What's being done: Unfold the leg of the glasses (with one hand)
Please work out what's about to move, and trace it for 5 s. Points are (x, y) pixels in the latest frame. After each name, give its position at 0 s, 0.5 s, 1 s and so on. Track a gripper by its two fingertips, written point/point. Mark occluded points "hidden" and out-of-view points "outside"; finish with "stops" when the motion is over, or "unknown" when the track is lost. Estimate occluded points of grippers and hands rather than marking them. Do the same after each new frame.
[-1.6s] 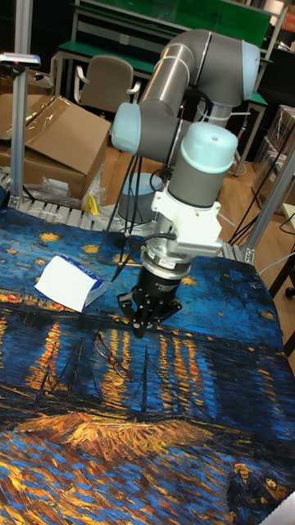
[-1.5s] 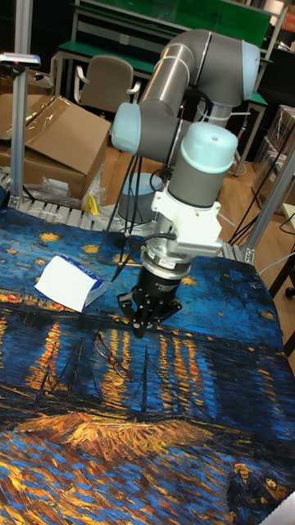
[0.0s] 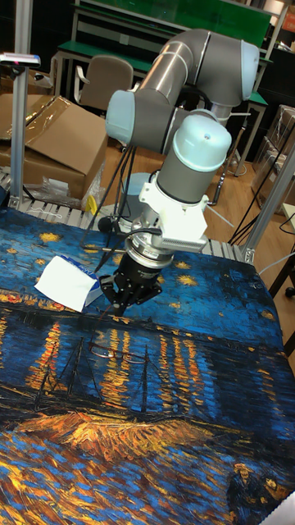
black two-finger gripper: (117, 315)/(120, 316) (122, 323)/(126, 323) (128, 331)/(131, 331) (130, 339)/(133, 337) (124, 347)/(128, 341) (118, 354)/(123, 345) (115, 357)/(120, 347) (115, 357)/(120, 347) (115, 357)/(120, 348) (115, 356)/(118, 350) (116, 353)/(118, 350)

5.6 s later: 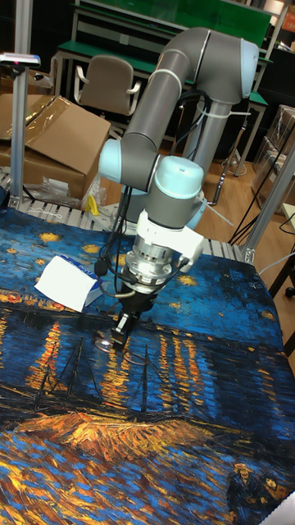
red-brown framed glasses: (118, 341) (112, 335) (106, 329) (100, 322) (94, 312) (88, 303) (83, 295) (86, 292) (95, 301) (101, 306) (103, 310)
black two-finger gripper: (117, 350)/(118, 347) (113, 338)/(115, 336) (109, 327)/(111, 325) (105, 315)/(107, 314) (99, 303)/(101, 301) (93, 290)/(95, 289) (88, 280)/(91, 278) (91, 276)/(93, 274) (99, 284)/(102, 282) (105, 290)/(108, 288) (109, 295)/(111, 293)

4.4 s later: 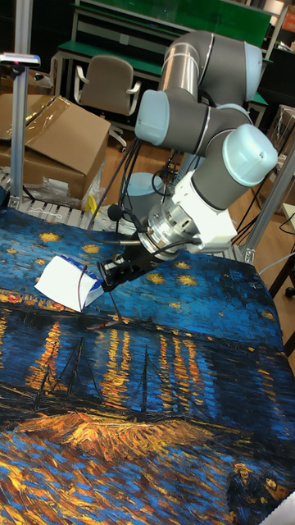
red-brown framed glasses: (100, 306) (103, 309) (106, 312) (108, 315) (110, 319) (111, 325) (113, 330) (116, 331) stops
black two-finger gripper: (105, 289)/(107, 287) (108, 294)/(110, 292) (112, 298)/(114, 297) (115, 303)/(118, 301) (117, 304)/(119, 302) (118, 305)/(121, 302) (120, 305)/(123, 303) (119, 295)/(122, 293) (113, 287)/(116, 287) (106, 280)/(110, 280) (105, 280)/(109, 281)

